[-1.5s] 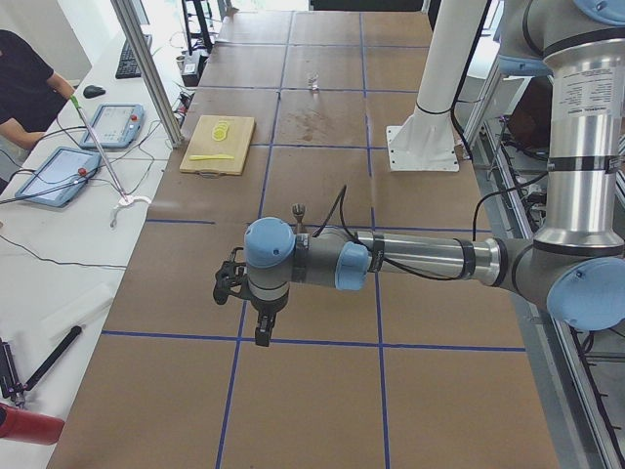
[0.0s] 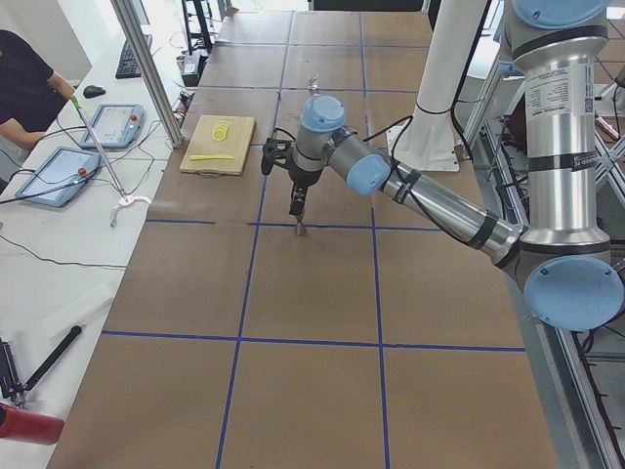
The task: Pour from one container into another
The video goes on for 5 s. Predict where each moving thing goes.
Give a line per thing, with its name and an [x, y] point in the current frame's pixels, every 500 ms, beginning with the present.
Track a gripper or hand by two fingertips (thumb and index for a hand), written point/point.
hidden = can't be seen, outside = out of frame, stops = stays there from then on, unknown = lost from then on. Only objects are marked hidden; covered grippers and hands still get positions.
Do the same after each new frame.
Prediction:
robot's left gripper: [292, 214]/[297, 187] [319, 199]/[317, 173] [329, 203]/[325, 180] [333, 210]/[329, 190] [325, 216]/[318, 197] [315, 219]/[308, 199] [309, 223]/[301, 203] [304, 226]/[298, 207] [303, 231]/[296, 213] stops

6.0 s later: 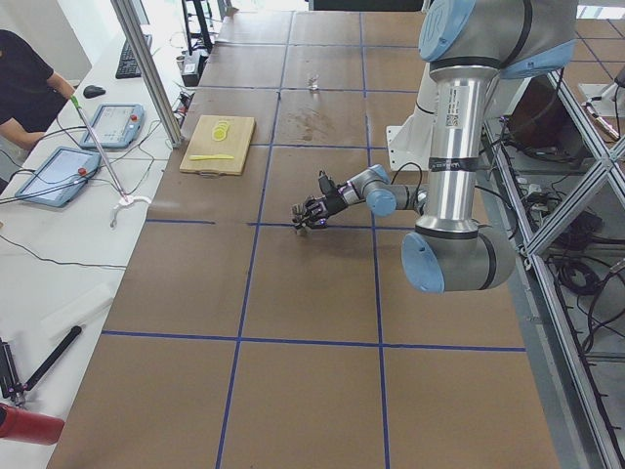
steel jigger: [299, 219] [295, 207] [290, 195] [287, 180] [286, 148] [288, 132] [290, 129] stops
robot's left gripper: [297, 230]/[294, 220] [293, 226]/[292, 221] [285, 209]/[283, 204] [282, 177]/[281, 173] [281, 147]/[281, 143] [281, 140]/[283, 136] [286, 135]/[289, 132] stops
robot's right gripper: [307, 6]/[310, 0] [307, 6]/[310, 0] [307, 6]/[309, 1] [305, 7]/[307, 2] [306, 16]/[308, 10] [310, 25]/[312, 19] [312, 34]/[314, 28] [314, 41]/[317, 34] [321, 48]/[323, 40] [324, 55]/[325, 45] [327, 67]/[327, 57]

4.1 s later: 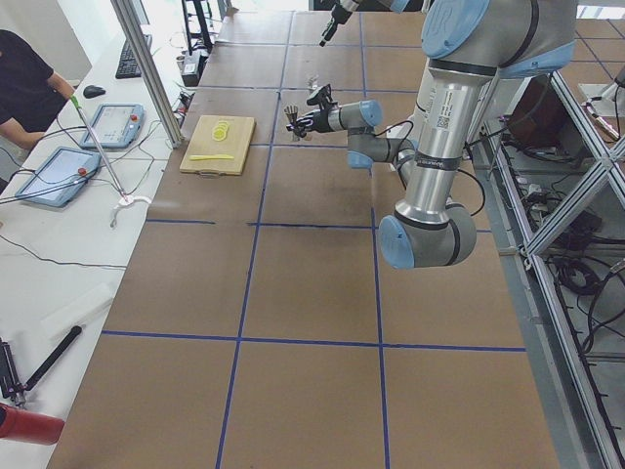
robot's right gripper: [322, 49]/[324, 40] [324, 56]/[326, 47] [327, 68]/[327, 58] [327, 79]/[326, 68] [326, 86]/[325, 74] [320, 82]/[319, 70] [313, 87]/[312, 75] [310, 90]/[309, 78] [309, 92]/[308, 81] stops

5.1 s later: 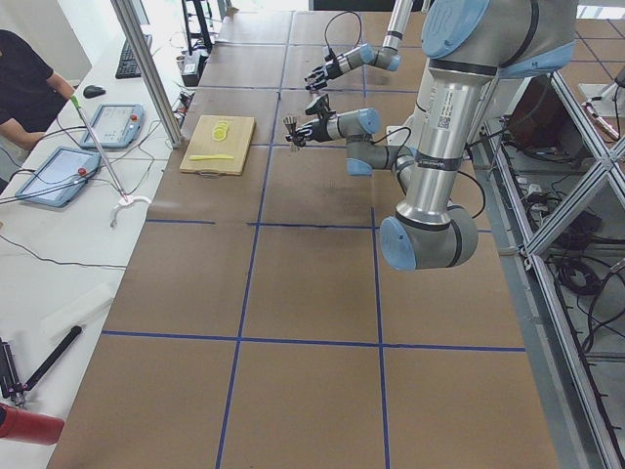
steel jigger: [292, 135] [294, 133] [295, 130] [297, 128] [299, 124] [301, 121] [303, 117] [305, 112] [307, 108] stops
small clear glass cup: [313, 83] [309, 78] [305, 72] [301, 67] [297, 63] [293, 60] [292, 59] [294, 61] [297, 63] [299, 64] [301, 65]
robot's left gripper: [288, 140]/[290, 136] [288, 137]/[291, 134] [288, 136]/[291, 133] [292, 133]/[295, 130] [296, 130]/[299, 127] [296, 126]/[299, 124] [300, 120]/[303, 117] [303, 114]/[306, 111] stops
robot's right gripper: [307, 91]/[306, 83] [303, 86]/[302, 81] [299, 79]/[298, 74] [298, 75]/[295, 69] [293, 70]/[290, 61] [289, 67]/[285, 57] [286, 68]/[283, 57] [287, 70]/[283, 59] [292, 74]/[287, 62] [296, 76]/[291, 64] [299, 79]/[294, 67]

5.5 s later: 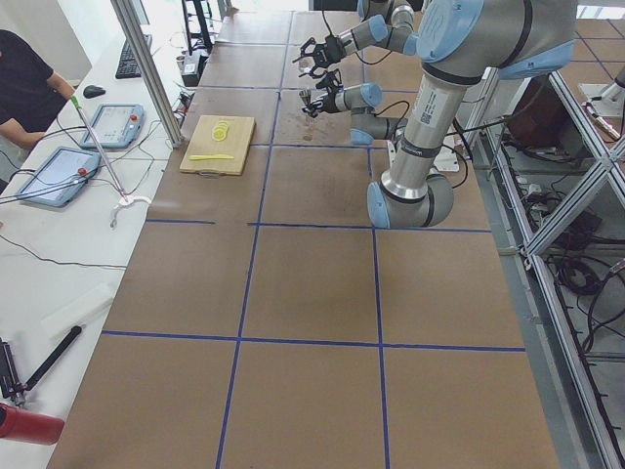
small clear glass cup: [304, 66] [303, 65] [302, 64] [300, 64] [299, 64] [299, 64] [300, 64] [299, 62] [298, 58] [293, 53] [288, 48]
robot's right gripper: [299, 77]/[294, 65] [298, 76]/[292, 63] [296, 74]/[291, 62] [294, 74]/[290, 62] [294, 74]/[289, 61] [293, 73]/[289, 60] [294, 73]/[290, 60] [294, 73]/[290, 60] [292, 68]/[288, 55] [286, 61]/[283, 48] [280, 57]/[278, 45]

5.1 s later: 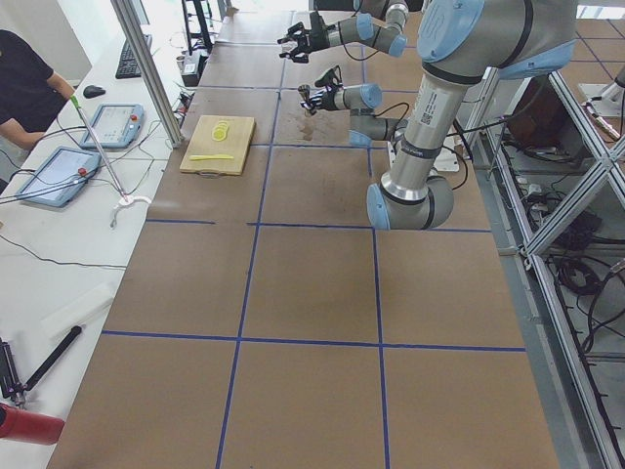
steel jigger: [307, 101] [302, 105] [297, 121] [293, 142] [290, 166] [287, 192] [284, 216] [285, 223] [285, 229] stops
small clear glass cup: [287, 48] [290, 49] [294, 51] [300, 53] [303, 55] [304, 57] stops
human hand on the right: [71, 99]/[76, 94] [71, 99]/[76, 94] [71, 99]/[76, 94] [71, 99]/[76, 94] [71, 99]/[76, 94] [71, 99]/[76, 94] [71, 99]/[76, 94] [68, 100]/[74, 96] [63, 101]/[69, 99] [40, 102]/[46, 108] [18, 104]/[23, 117]
robot's left gripper: [303, 105]/[306, 102] [298, 110]/[301, 106] [292, 125]/[294, 122] [289, 148]/[291, 144] [283, 177]/[285, 172] [284, 199]/[285, 194] [281, 224]/[281, 219] [278, 234]/[278, 229] [282, 234]/[281, 229] stops
robot's right gripper: [280, 57]/[278, 45] [283, 56]/[283, 47] [289, 55]/[289, 49] [296, 59]/[295, 54] [298, 58]/[299, 53] [299, 59]/[300, 55] [299, 62]/[301, 58] stops

